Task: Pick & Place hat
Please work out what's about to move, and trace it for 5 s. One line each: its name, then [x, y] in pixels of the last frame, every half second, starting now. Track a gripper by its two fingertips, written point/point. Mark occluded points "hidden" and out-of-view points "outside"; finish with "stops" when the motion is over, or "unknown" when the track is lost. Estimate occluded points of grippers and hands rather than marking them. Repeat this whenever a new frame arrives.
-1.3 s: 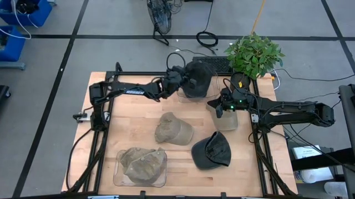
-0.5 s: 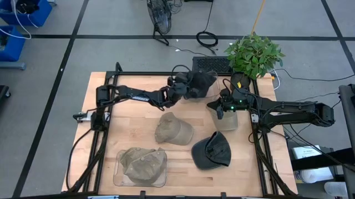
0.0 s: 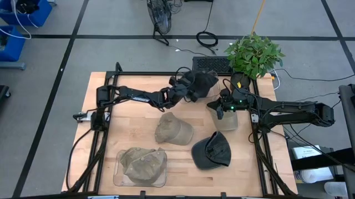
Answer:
robot's left gripper: [188, 78]/[195, 83] [172, 65]/[182, 73] [170, 88]/[171, 89] [169, 107]/[170, 107] [165, 116]/[165, 116] [153, 116]/[153, 116] [148, 117]/[148, 117] [148, 117]/[148, 118] [148, 117]/[148, 117] [148, 115]/[148, 116] [148, 113]/[148, 113]
robot's right gripper: [206, 104]/[206, 104] [206, 104]/[206, 104] [206, 104]/[206, 104] [206, 104]/[206, 104] [204, 102]/[204, 102] [197, 110]/[197, 110] [213, 117]/[213, 117] [226, 130]/[228, 130] [224, 133]/[229, 133] [223, 122]/[227, 122] [223, 119]/[223, 119]

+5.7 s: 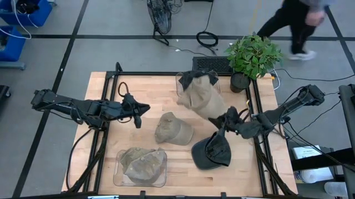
tan cap: [202, 98] [193, 88] [186, 85] [187, 87] [182, 91] [166, 100] [160, 125] [153, 151] [147, 170] [145, 168] [144, 167]
robot's left gripper: [151, 105]/[151, 107] [156, 95]/[157, 104] [170, 85]/[172, 93] [182, 89]/[182, 96] [180, 93]/[180, 94] [166, 101]/[166, 101] [156, 128]/[156, 128] [148, 166]/[148, 166] [146, 188]/[146, 188] [141, 180]/[141, 181] [144, 177]/[144, 178]
robot's right gripper: [208, 118]/[208, 118] [198, 103]/[198, 103] [192, 106]/[192, 106] [191, 107]/[191, 107] [191, 108]/[193, 105] [197, 112]/[200, 106] [199, 108]/[202, 102] [199, 107]/[202, 103] [200, 110]/[201, 108] stops

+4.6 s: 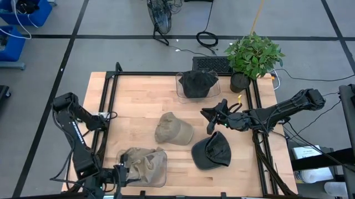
robot's left gripper: [142, 179]/[142, 180] [144, 177]/[144, 178] [144, 175]/[143, 181] [141, 172]/[138, 183] [139, 163]/[137, 169] [147, 147]/[147, 148] [160, 127]/[160, 128] [162, 124]/[162, 124] [159, 123]/[159, 123] [157, 118]/[157, 118] [157, 114]/[157, 114]
robot's right gripper: [200, 110]/[201, 109] [200, 110]/[201, 109] [200, 110]/[201, 109] [200, 110]/[201, 109] [200, 110]/[201, 109] [202, 110]/[202, 109] [214, 127]/[214, 127] [220, 137]/[220, 137] [218, 138]/[218, 138] [222, 140]/[222, 140] [220, 137]/[223, 137]

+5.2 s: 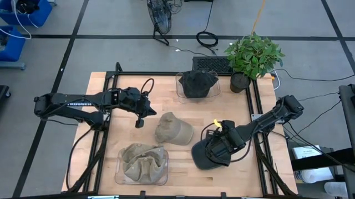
charcoal cap: [212, 151] [212, 152] [214, 158] [210, 139] [204, 108] [196, 86] [196, 85] [194, 83] [193, 82] [191, 84] [191, 84]
robot's left gripper: [157, 113]/[157, 114] [157, 114]/[157, 114] [157, 114]/[157, 114] [159, 112]/[159, 112] [163, 101]/[163, 101] [163, 94]/[163, 95] [163, 92]/[163, 92] stops
robot's right gripper: [218, 136]/[224, 137] [208, 133]/[217, 135] [215, 140]/[217, 141] [206, 123]/[206, 123] [201, 99]/[201, 99] [191, 74]/[191, 74] [189, 76]/[189, 76] [187, 74]/[187, 74] [196, 69]/[196, 69] [199, 72]/[199, 72] [198, 80]/[198, 80]

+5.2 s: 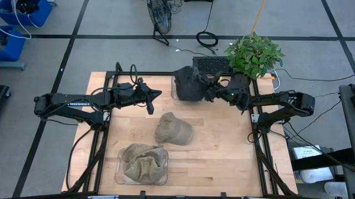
robot's left gripper: [162, 91]/[163, 92] [162, 91]/[163, 92] [163, 91]/[163, 92] [162, 91]/[162, 91] [162, 91]/[163, 91] [163, 97]/[163, 97] [163, 98]/[163, 99] [163, 104]/[164, 109] [160, 93]/[167, 100] [160, 115]/[170, 119] [161, 128]/[172, 131]
robot's right gripper: [199, 78]/[200, 78] [198, 81]/[198, 81] [203, 87]/[203, 86] [205, 86]/[207, 82] [208, 89]/[213, 81] [209, 98]/[213, 93] [199, 114]/[199, 114] [213, 125]/[213, 125] [223, 126]/[223, 126] stops

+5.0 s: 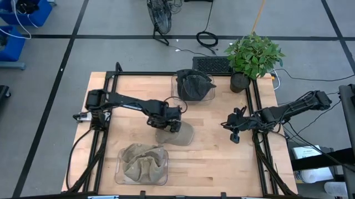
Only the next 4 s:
tan cap: [174, 130] [174, 129] [174, 127] [168, 119] [164, 131] [163, 151] [164, 156] [162, 175] [152, 177]
robot's left gripper: [161, 128]/[172, 131] [163, 128]/[172, 131] [168, 124]/[169, 124] [162, 114]/[163, 115] [158, 126]/[158, 128] [158, 153]/[158, 155] [157, 145]/[157, 147] [152, 174]/[152, 176] [144, 182]/[144, 184]

